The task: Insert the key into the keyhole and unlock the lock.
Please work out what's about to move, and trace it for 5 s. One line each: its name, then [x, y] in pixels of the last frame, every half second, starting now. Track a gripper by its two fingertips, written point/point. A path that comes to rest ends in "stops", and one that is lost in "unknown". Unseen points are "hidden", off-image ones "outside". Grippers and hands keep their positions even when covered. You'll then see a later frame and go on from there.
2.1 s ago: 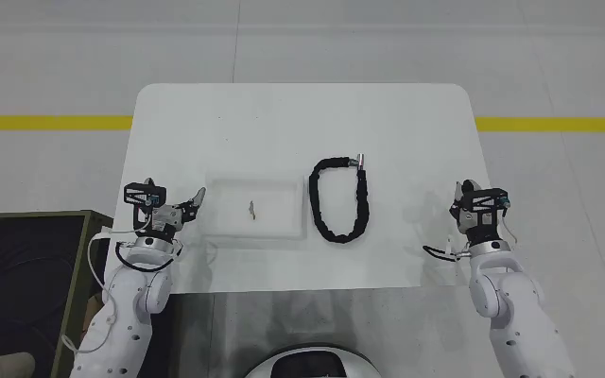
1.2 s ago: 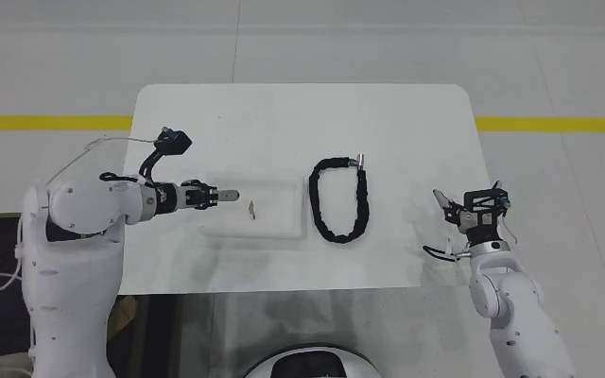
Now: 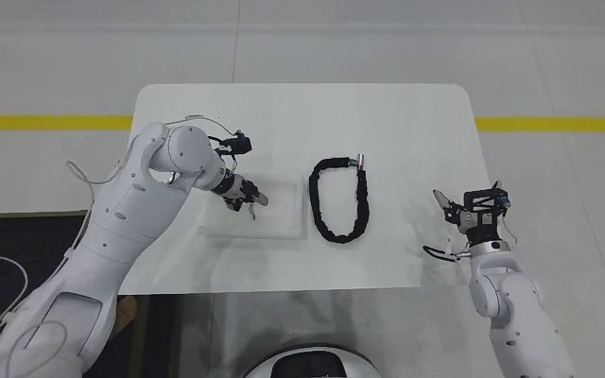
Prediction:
small metal key: [252, 210] [253, 210] [253, 208] [251, 198] [249, 188] [242, 179] [232, 170] [226, 164] stops
white foam block: [254, 208] [255, 207] [255, 206] [250, 204] [246, 201] stops
robot's left gripper: [237, 200]/[270, 201] [246, 207]/[259, 208] [251, 204]/[251, 204] [236, 199]/[237, 199] [243, 198]/[244, 198] [227, 148]/[227, 148] [219, 161]/[219, 161] stops
robot's right gripper: [432, 192]/[495, 184] [432, 192]/[495, 184] [432, 192]/[495, 184] [432, 192]/[495, 184] [432, 192]/[495, 184] [432, 192]/[495, 184] [431, 193]/[493, 184] [355, 198]/[404, 180] [339, 180]/[386, 172] [355, 180]/[366, 179] [367, 182]/[368, 182]

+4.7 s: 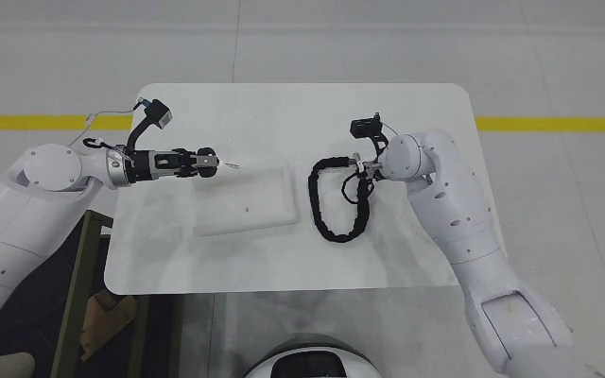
small metal key: [226, 164] [226, 164] [226, 164] [241, 164] [256, 163] [267, 163] [270, 166] [271, 166] [273, 167] [275, 170] [278, 173]
black chain lock: [339, 198] [344, 206] [328, 209] [319, 201] [311, 193] [306, 189] [306, 191] [304, 198] [303, 198] [303, 200] [302, 203]
robot's left gripper: [219, 161]/[219, 161] [219, 161]/[219, 161] [219, 161]/[219, 161] [219, 161]/[219, 161] [237, 154]/[237, 154] [257, 160]/[257, 160] [261, 165]/[261, 165] [263, 165]/[263, 165] [264, 166]/[264, 166] [268, 169]/[268, 169] [272, 175]/[272, 175]
robot's right gripper: [361, 176]/[362, 176] [372, 183]/[373, 183] [345, 189]/[345, 189] [342, 179]/[341, 179] [324, 180]/[324, 180] [309, 172]/[309, 172] [309, 174]/[309, 174] [307, 178]/[307, 178] [306, 178]/[306, 178] [306, 179]/[306, 179] [304, 185]/[304, 185]

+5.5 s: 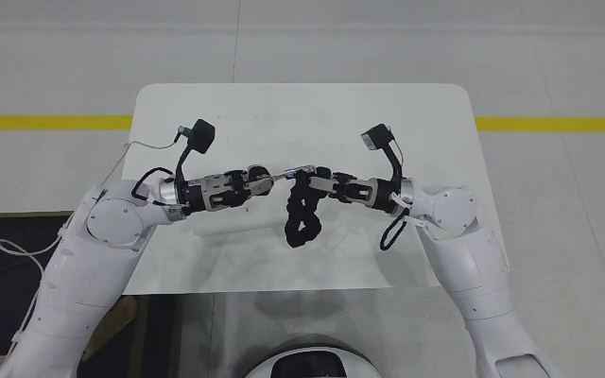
small metal key: [279, 177] [278, 181] [278, 183] [274, 192] [273, 196] [277, 188] [275, 186] [274, 184] [273, 186] [273, 191] [273, 193]
robot's left gripper: [273, 180]/[273, 181] [274, 185]/[274, 186] [274, 184]/[275, 184] [274, 189]/[275, 190] [257, 171]/[258, 196] [274, 205]/[250, 196] [273, 192]/[272, 191] [275, 190]/[274, 190] [276, 195]/[276, 195] [280, 198]/[280, 198] [265, 188]/[255, 218]

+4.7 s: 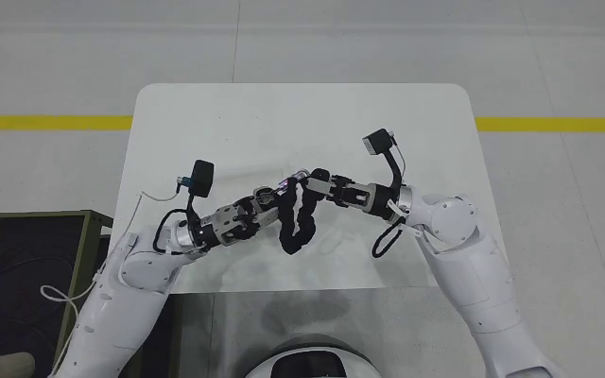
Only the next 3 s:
small metal key: [273, 193] [273, 194] [275, 191] [274, 191] [276, 191] [275, 196] [315, 152]
black chain lock: [300, 210] [301, 210] [302, 211] [302, 209] [306, 207] [305, 209] [320, 210]
robot's left gripper: [278, 196]/[282, 211] [263, 186]/[253, 218] [261, 181]/[273, 230] [267, 183]/[273, 203] [273, 192]/[274, 192] [276, 199]/[276, 199] [258, 182]/[285, 216]
robot's right gripper: [305, 183]/[306, 183] [306, 184]/[307, 184] [311, 182]/[310, 182] [309, 182]/[308, 182] [311, 180]/[311, 180] [311, 180]/[311, 180] [341, 149]/[341, 149]

